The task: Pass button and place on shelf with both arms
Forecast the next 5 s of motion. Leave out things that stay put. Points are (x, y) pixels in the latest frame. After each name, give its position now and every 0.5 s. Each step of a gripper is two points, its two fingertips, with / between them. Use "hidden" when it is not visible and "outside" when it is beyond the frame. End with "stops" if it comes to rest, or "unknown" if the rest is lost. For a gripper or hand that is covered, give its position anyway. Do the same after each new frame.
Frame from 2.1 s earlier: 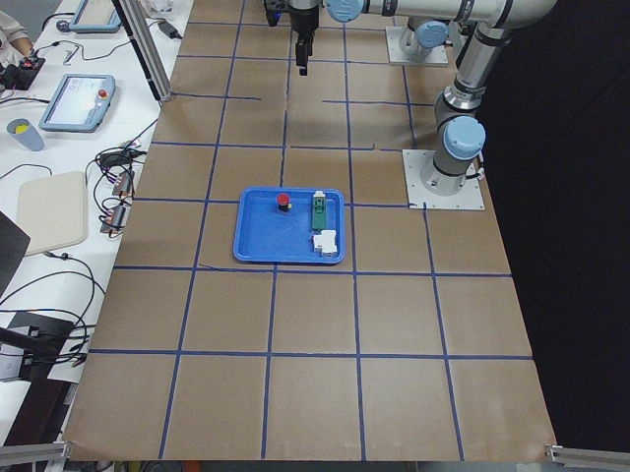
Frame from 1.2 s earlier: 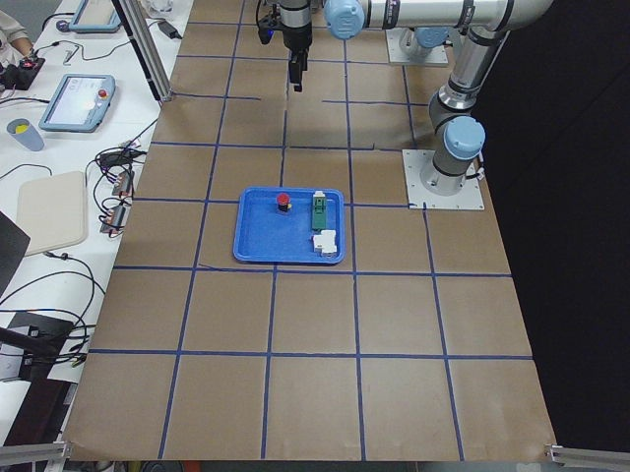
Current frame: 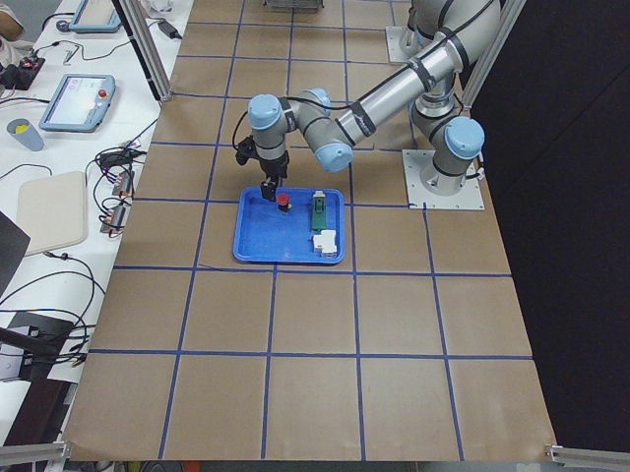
red push button: (283, 203) (283, 203) (283, 188) (280, 146) (278, 108) hidden hidden hidden hidden hidden hidden
robot's left gripper: (276, 205)/(286, 184) (282, 210)/(290, 190) (282, 204)/(287, 195) (283, 166)/(286, 156) (279, 98)/(281, 87) (290, 35)/(294, 23) (308, 10)/outside outside outside outside outside

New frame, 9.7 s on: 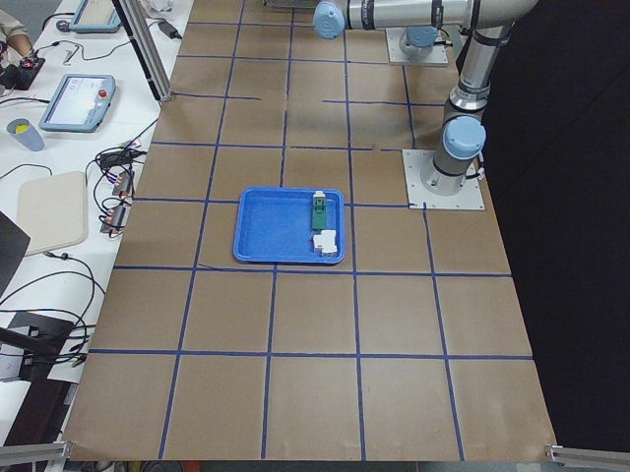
robot's left gripper: outside outside outside (300, 12)/outside (297, 55)/(297, 36) (294, 63)/(297, 45) stops

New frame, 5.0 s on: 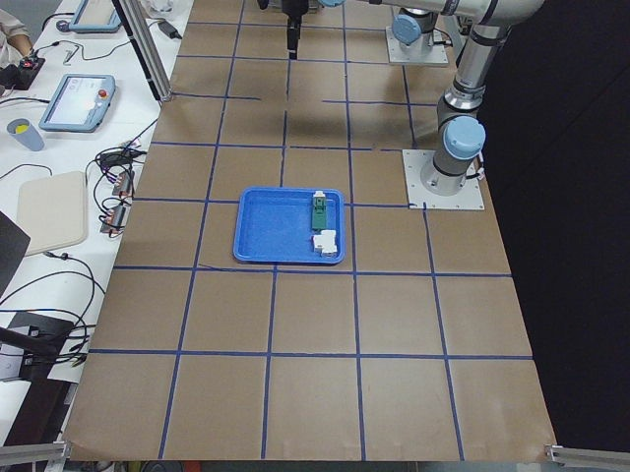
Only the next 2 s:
robot's right gripper: outside outside (330, 3)/outside (324, 3)/outside (325, 2)/outside

